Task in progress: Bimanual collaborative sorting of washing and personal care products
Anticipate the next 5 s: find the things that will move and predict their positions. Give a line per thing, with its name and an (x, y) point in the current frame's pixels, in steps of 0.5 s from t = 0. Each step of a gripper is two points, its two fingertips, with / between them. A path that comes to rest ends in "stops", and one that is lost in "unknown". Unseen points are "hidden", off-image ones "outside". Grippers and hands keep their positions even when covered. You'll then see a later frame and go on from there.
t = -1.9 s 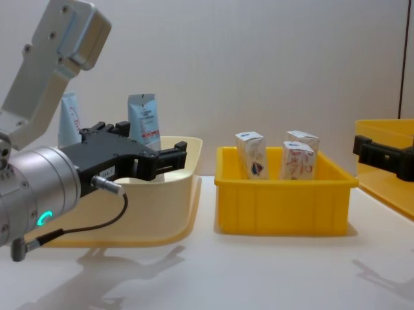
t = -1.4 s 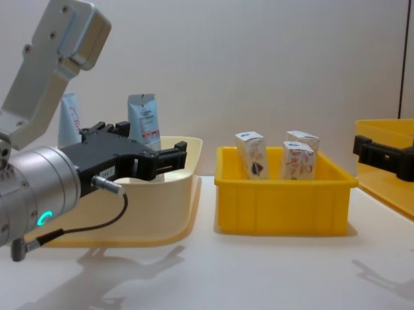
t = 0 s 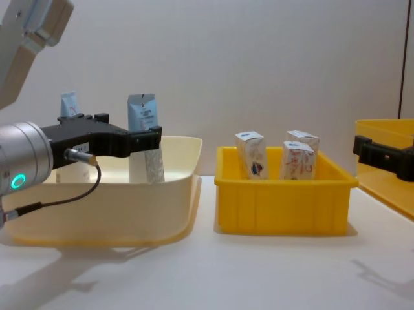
blue and white cleanser tube: (146, 150) (146, 150) (146, 150) (147, 150) (151, 137) (157, 105) (164, 72) (214, 64) (264, 57) (284, 59) (293, 61)
left gripper: (103, 123)/(157, 137) (108, 125)/(160, 134) (122, 127)/(171, 134) (135, 129)/(167, 133) (150, 116)/(164, 118) (156, 80)/(170, 81) (162, 44)/(176, 45) (210, 32)/(225, 32) (259, 20)/(275, 19) (280, 22)/(296, 20) (289, 24)/(305, 22)
right gripper: (357, 146)/(413, 139) (357, 146)/(413, 139) (357, 146)/(413, 139) (357, 146)/(413, 139) (357, 146)/(413, 139) (357, 146)/(413, 139) (357, 146)/(413, 139) (357, 146)/(413, 139) (357, 146)/(413, 139) (355, 144)/(413, 138) (340, 131)/(397, 127)

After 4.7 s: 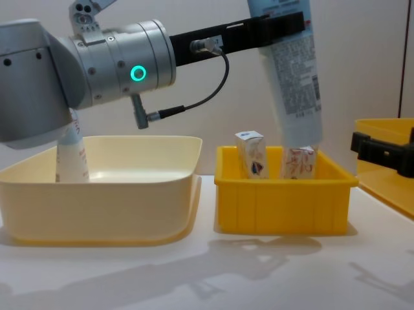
blue and white cleanser tube: (290, 60) (294, 61) (296, 61) (296, 61) (294, 62) (294, 62) (314, 59) (339, 55) hidden hidden hidden
left gripper: (287, 23)/(303, 21) (291, 25)/(307, 23) (293, 25)/(309, 23) (293, 25)/(309, 23) (293, 25)/(309, 23) (288, 26)/(314, 22) (277, 27)/(324, 20) (270, 28)/(329, 20) stops
right gripper: (354, 143)/(413, 137) (331, 124)/(385, 120) (303, 111)/(355, 107) (282, 111)/(335, 105) (270, 112)/(319, 107) (272, 112)/(311, 107) (292, 109)/(328, 105) (317, 105)/(351, 101) outside outside outside

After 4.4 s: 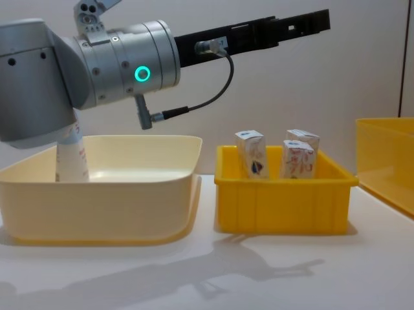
left gripper: (270, 28)/(329, 20) (270, 28)/(329, 20) (270, 28)/(329, 20) (270, 28)/(329, 20) (270, 28)/(329, 20) (270, 28)/(329, 20) (270, 28)/(328, 21) (264, 36)/(321, 30) (232, 74)/(286, 76) (190, 104)/(244, 115) (153, 118)/(210, 137)
right gripper: outside outside outside outside outside outside outside outside outside (386, 121)/(413, 117) (369, 135)/(413, 129)

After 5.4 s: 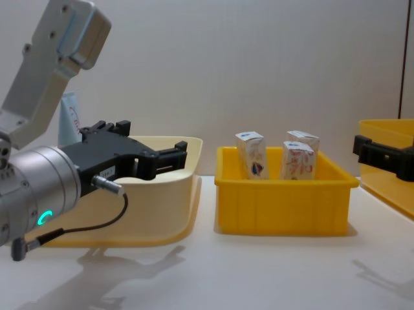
white soap box with red print: (297, 176) (297, 176) (297, 176) (297, 176) (297, 176) (297, 176) (297, 163) (297, 150) (298, 136) (352, 95) (406, 54)
right gripper: (356, 146)/(413, 139) (353, 144)/(413, 138) (336, 136)/(395, 131) (310, 131)/(365, 126) (289, 141)/(342, 137) (270, 153)/(322, 150) (275, 141)/(318, 139) (280, 129)/(314, 127) (285, 117)/(309, 116) (343, 73)/(362, 73) (402, 30)/(413, 31)

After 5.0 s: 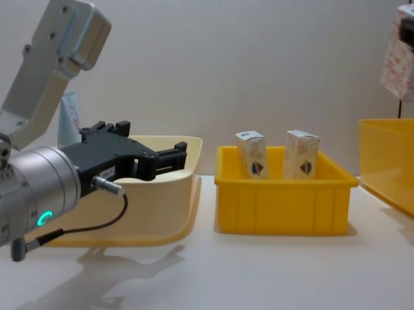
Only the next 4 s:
right gripper: (402, 30)/(413, 31) outside outside outside outside outside outside (391, 116)/(413, 112) (368, 136)/(413, 130)

